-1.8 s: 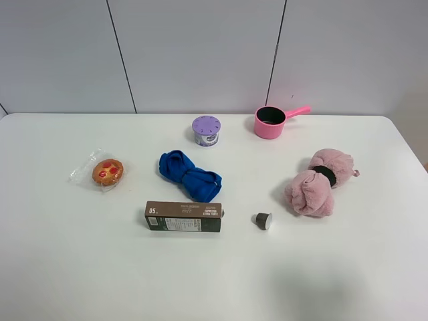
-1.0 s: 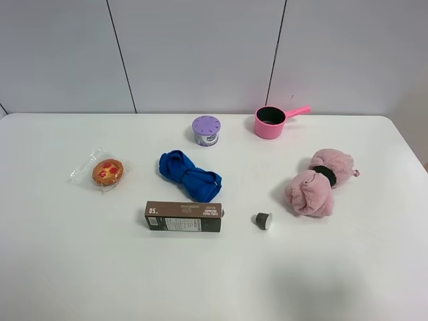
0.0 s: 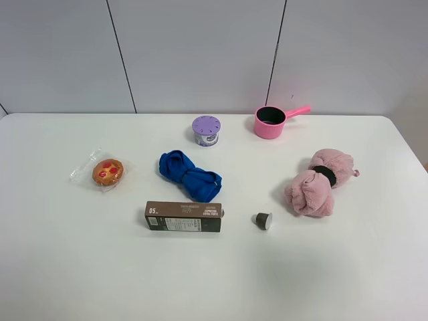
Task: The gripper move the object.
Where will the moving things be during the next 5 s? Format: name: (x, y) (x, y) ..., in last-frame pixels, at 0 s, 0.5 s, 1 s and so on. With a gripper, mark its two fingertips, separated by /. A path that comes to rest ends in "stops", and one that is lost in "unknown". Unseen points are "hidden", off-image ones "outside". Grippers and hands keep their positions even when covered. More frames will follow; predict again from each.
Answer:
rolled pink towel with black band: (320, 183) (320, 183) (320, 183) (320, 183) (320, 183) (320, 183) (320, 183) (320, 183) (320, 183) (319, 183) (311, 131)
black robot gripper: outside outside (400, 111)/(427, 144) (377, 117)/(426, 150) (355, 133)/(405, 163) (334, 139)/(377, 169) (321, 148)/(363, 176) (310, 158)/(351, 183) (302, 172)/(340, 194) (312, 172)/(328, 183) (291, 134)/(309, 125)

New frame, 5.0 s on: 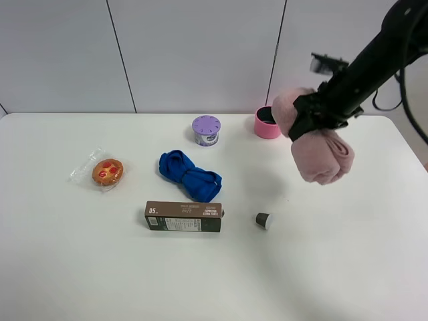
rolled pink towel with black band: (312, 136) (293, 79) (254, 58) (188, 88) (122, 118) (73, 158) (60, 178) (70, 191) (77, 205) (82, 207) (83, 206)
black robot gripper: (293, 138)/(310, 129) (272, 85)/(291, 74) (234, 66)/(253, 54) (172, 99)/(189, 84) (109, 132)/(124, 114) (59, 168)/(75, 152) (46, 186)/(61, 171) (56, 199)/(71, 184) (64, 211)/(78, 196) (69, 213)/(82, 199) (70, 213)/(83, 198)

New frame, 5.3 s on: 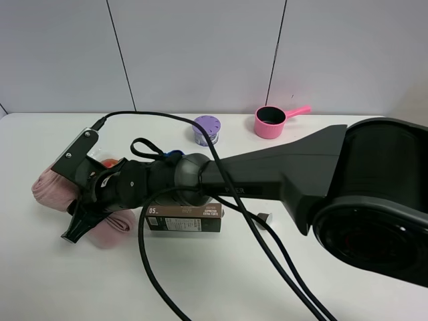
rolled pink towel with black band: (83, 206) (82, 208) (71, 207) stops
black robot gripper: (70, 213)/(83, 198) (69, 215)/(83, 199) (63, 222)/(87, 191) (37, 194)/(66, 156) (0, 118)/(29, 69) (17, 86)/(39, 37) (102, 62)/(117, 35) (200, 52)/(212, 38) (315, 59)/(329, 46) (379, 63)/(395, 51) outside

